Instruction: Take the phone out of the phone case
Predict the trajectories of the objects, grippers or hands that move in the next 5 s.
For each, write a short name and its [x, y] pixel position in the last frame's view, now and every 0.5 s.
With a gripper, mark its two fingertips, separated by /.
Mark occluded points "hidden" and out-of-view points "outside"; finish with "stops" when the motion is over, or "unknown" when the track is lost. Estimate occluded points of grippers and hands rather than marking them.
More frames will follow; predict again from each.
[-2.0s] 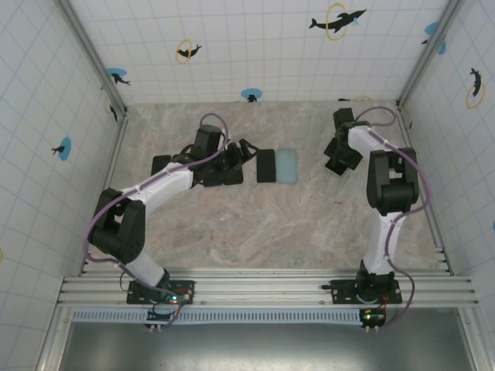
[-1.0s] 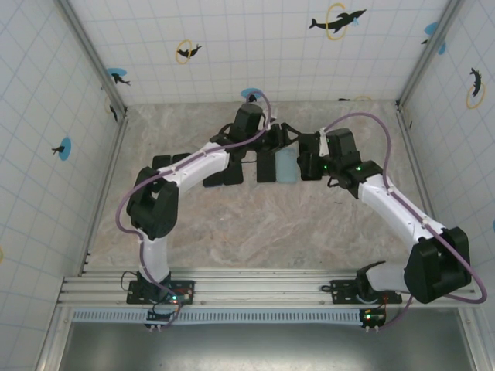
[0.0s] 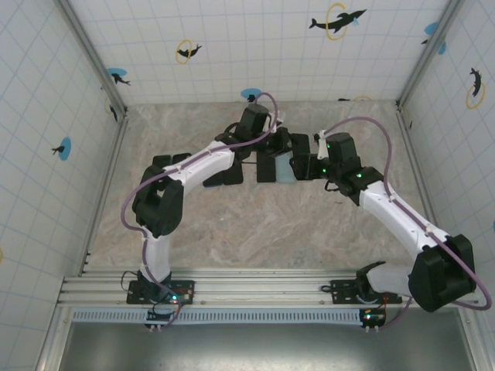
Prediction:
black phone: [301, 157] [295, 137] [298, 131] [300, 126] [300, 122] [299, 120] [299, 120] [292, 117] [282, 135] [273, 144] [271, 146]
clear phone case with white ring: [301, 157] [295, 137] [298, 131] [300, 126] [300, 122] [299, 120] [299, 120] [292, 117] [282, 135] [273, 144] [271, 146]
robot's left gripper: [299, 146]/[301, 145] [290, 127]/[291, 126] [292, 113]/[293, 112] [294, 113]/[294, 112] [294, 114]/[294, 112] [291, 110]/[292, 108] [291, 111]/[292, 109] [288, 106]/[288, 104] [279, 122]/[280, 123] [271, 131]/[271, 133] [271, 134]/[272, 135]
robot's right gripper: [290, 161]/[315, 160] [304, 159]/[318, 163] [301, 153]/[302, 156] [301, 148]/[301, 151] [300, 149]/[300, 150] [298, 147]/[299, 147] [297, 150]/[298, 150] [300, 156]/[305, 157] [293, 167]/[301, 157] [279, 178]/[281, 169] [276, 176]/[277, 169]

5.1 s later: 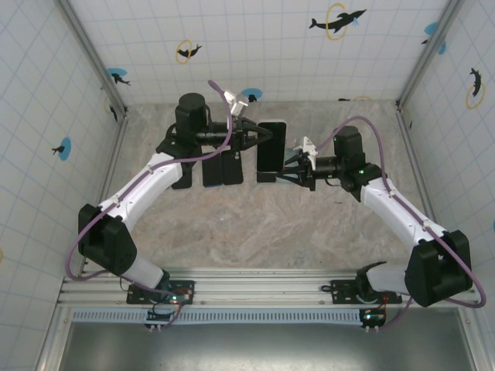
black phone: [271, 146] [271, 148] [268, 146] [270, 150] [269, 149] [269, 149] [268, 149] [267, 148] [268, 145] [271, 141] [268, 136]
clear phone case with white ring: [271, 146] [271, 148] [268, 146] [270, 150] [269, 149] [269, 149] [268, 149] [267, 148] [268, 145] [271, 141] [268, 136]
robot's left gripper: [271, 134]/[272, 135] [272, 136]/[272, 138] [269, 134]/[269, 136] [271, 136]/[271, 137] [270, 135]/[270, 137] [270, 136]/[270, 137] [269, 136]/[269, 138] [269, 136]/[269, 137] [269, 134]/[269, 136] [276, 139]/[276, 140] [265, 125]/[265, 125]
robot's right gripper: [276, 175]/[277, 168] [275, 176]/[275, 173] [273, 174]/[273, 170] [276, 161]/[278, 156] [277, 182]/[278, 174] [274, 178]/[275, 173] [273, 178]/[273, 174] [271, 178]/[271, 175] [270, 172]/[271, 169] [276, 132]/[276, 131] [293, 140]/[297, 135]

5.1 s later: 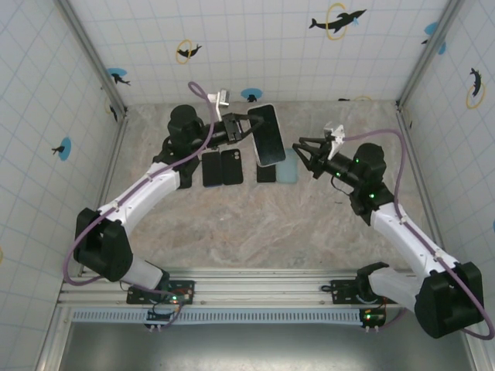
black phone: [267, 135] [266, 128] [265, 130] [268, 129] [272, 127] [278, 124] [283, 120] stops
clear phone case with white ring: [267, 135] [266, 128] [265, 130] [268, 130] [272, 129] [278, 126] [283, 122] stops
robot's left gripper: [263, 121]/[263, 120] [259, 115]/[260, 113] [259, 117]/[259, 115] [261, 117]/[261, 116] [265, 118]/[265, 114] [263, 128]/[266, 114] [268, 154]/[270, 140] [282, 147]/[283, 136] [285, 146]/[284, 134] stops
robot's right gripper: [294, 144]/[299, 140] [292, 141]/[295, 140] [286, 143]/[288, 143] [278, 143]/[279, 145] [279, 138]/[279, 139] [285, 135]/[285, 137] [297, 128]/[297, 129] [291, 131]/[291, 133] stops

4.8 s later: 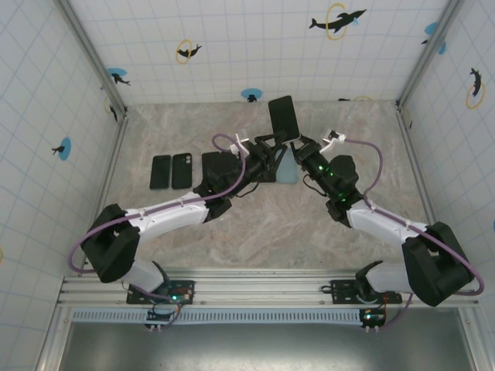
black phone: [284, 119] [286, 124] [289, 123] [295, 132] [301, 147] [310, 151] [315, 156] [322, 157] [323, 159] [322, 163] [322, 165]
clear phone case with white ring: [284, 121] [286, 126] [289, 125] [307, 129] [334, 137] [350, 139] [350, 143] [352, 145] [352, 146] [352, 147] [354, 150]
robot's left gripper: [286, 145]/[285, 134] [282, 140]/[281, 130] [291, 130]/[291, 129] [295, 128]/[295, 127] [299, 148]/[299, 147] [311, 157]/[312, 155] [316, 162]/[316, 160] [323, 162]/[323, 161] [324, 169]/[325, 162] [326, 177]/[329, 163] [324, 181]/[328, 166]
robot's right gripper: [289, 132]/[290, 133] [290, 138]/[290, 139] [292, 140]/[292, 141] [309, 149]/[311, 151] [340, 149]/[341, 151] [351, 147]/[352, 149] [352, 150]/[353, 152] [353, 153]/[355, 154] stops

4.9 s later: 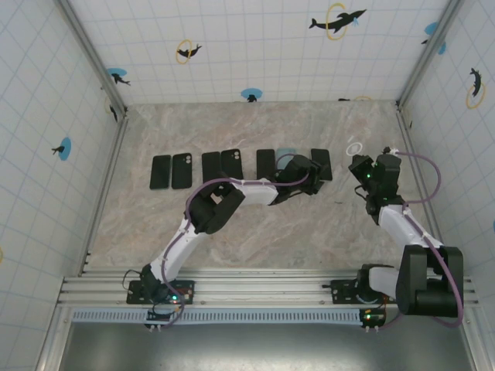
clear phone case with white ring: [354, 149] [353, 153] [351, 153] [346, 156] [343, 159] [342, 161] stops
robot's left gripper: [324, 181]/[327, 166] [325, 184]/[327, 168] [325, 181]/[328, 166] [319, 145]/[324, 127] [304, 158]/[311, 140] [305, 155]/[311, 137] [306, 155]/[312, 136] [300, 157]/[308, 137] [254, 149]/[273, 139] [176, 182]/[201, 179] [156, 200]/[182, 197]
robot's right gripper: [354, 156]/[356, 157] [354, 159]/[355, 161] [353, 159]/[354, 160] [347, 158]/[348, 159] [345, 164]/[346, 165] [342, 166]/[346, 171] [342, 169]/[351, 177] [343, 166]/[358, 175] [326, 144]/[348, 147] [340, 180]/[367, 184] [346, 185]/[372, 190]

